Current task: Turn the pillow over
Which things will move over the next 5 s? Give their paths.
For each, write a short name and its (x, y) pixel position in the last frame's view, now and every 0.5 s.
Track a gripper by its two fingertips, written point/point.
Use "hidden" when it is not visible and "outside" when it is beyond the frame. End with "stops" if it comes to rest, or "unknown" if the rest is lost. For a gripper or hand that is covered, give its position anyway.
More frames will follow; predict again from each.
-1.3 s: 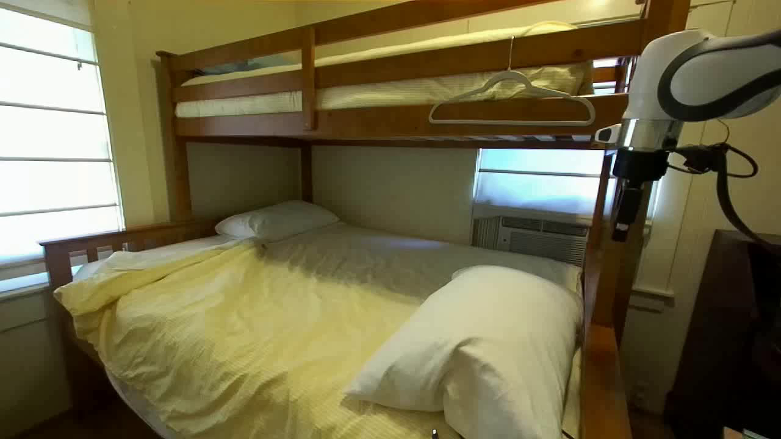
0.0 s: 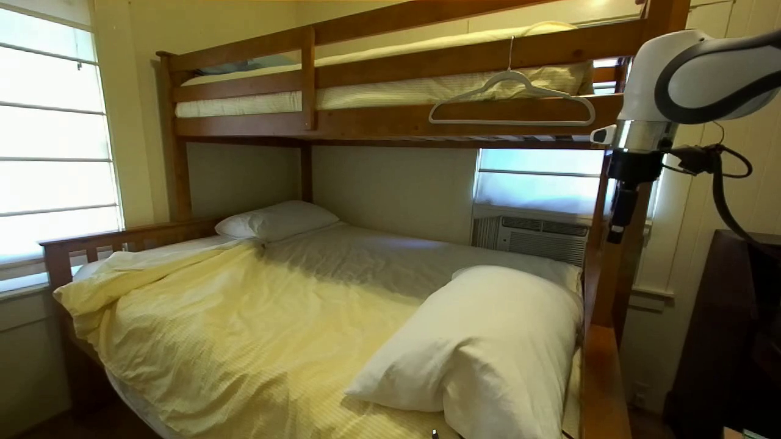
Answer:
gripper: (615, 228)/(613, 241) (563, 258)/(556, 281) (531, 295)/(522, 324) (527, 298)/(518, 329) (483, 321)/(470, 361) (435, 345)/(420, 387) (430, 360)/(420, 403) (434, 373)/(430, 399) (433, 381)/(432, 386) (417, 349)/(416, 352) (429, 295)/(428, 299)

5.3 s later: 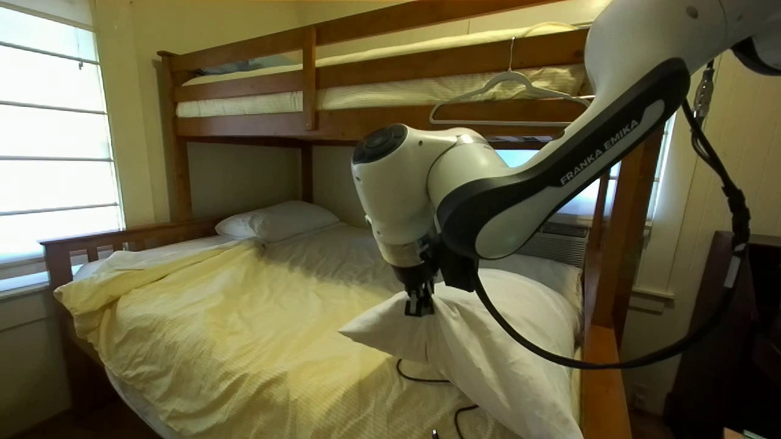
white pillow: (487, 340) (461, 313) (436, 286) (431, 248) (467, 218) (479, 215) (501, 217) (521, 213) (475, 211) (439, 212) (441, 220)
gripper: (428, 306)/(428, 310) (409, 287)/(409, 290) (381, 231)/(380, 234) (388, 141)/(386, 144) (468, 89)/(465, 91) (476, 92)/(473, 94) (479, 80)/(477, 83) (502, 27)/(499, 30) (448, 69)/(446, 71) (441, 104)/(439, 105) (433, 112)/(431, 114)

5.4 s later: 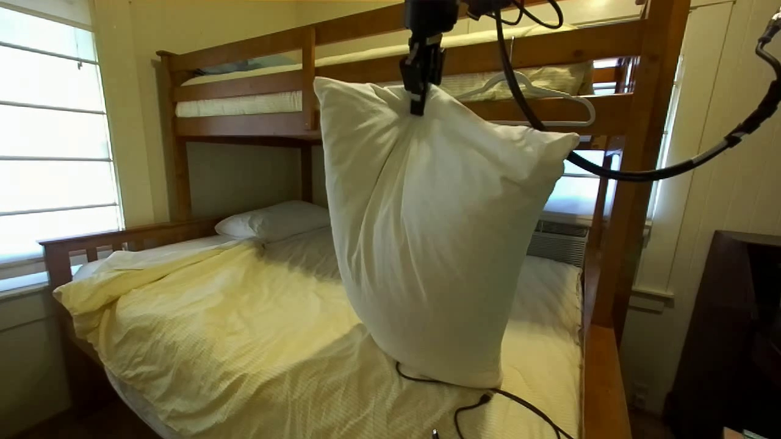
white pillow: (436, 220) (432, 220) (419, 220) (416, 239) (434, 262) (445, 280) (455, 298) (458, 313) stops
gripper: (420, 112)/(418, 113) (409, 99)/(408, 100) (386, 86)/(384, 87) (399, 110)/(397, 110) (444, 138)/(443, 138) (458, 154)/(455, 154) (462, 127)/(448, 136) (468, 165)/(446, 176) (473, 193)/(450, 204) (461, 221)/(439, 234) (449, 278)/(425, 297)

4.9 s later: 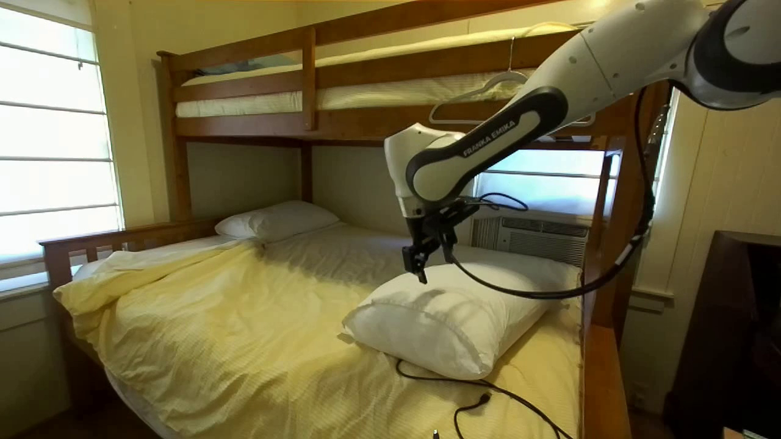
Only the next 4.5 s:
white pillow: (458, 313) (458, 313) (458, 315) (457, 317) (456, 320) (453, 325) (445, 341) (436, 357) (433, 362) (433, 362)
gripper: (450, 262)/(426, 281) (446, 295)/(422, 315) (444, 307)/(421, 329) (437, 327)/(425, 342) (431, 333)/(428, 337) (417, 343)/(415, 347) (428, 356)/(426, 360) (446, 347)/(444, 351) (442, 344)/(435, 359) (405, 234)/(388, 258)

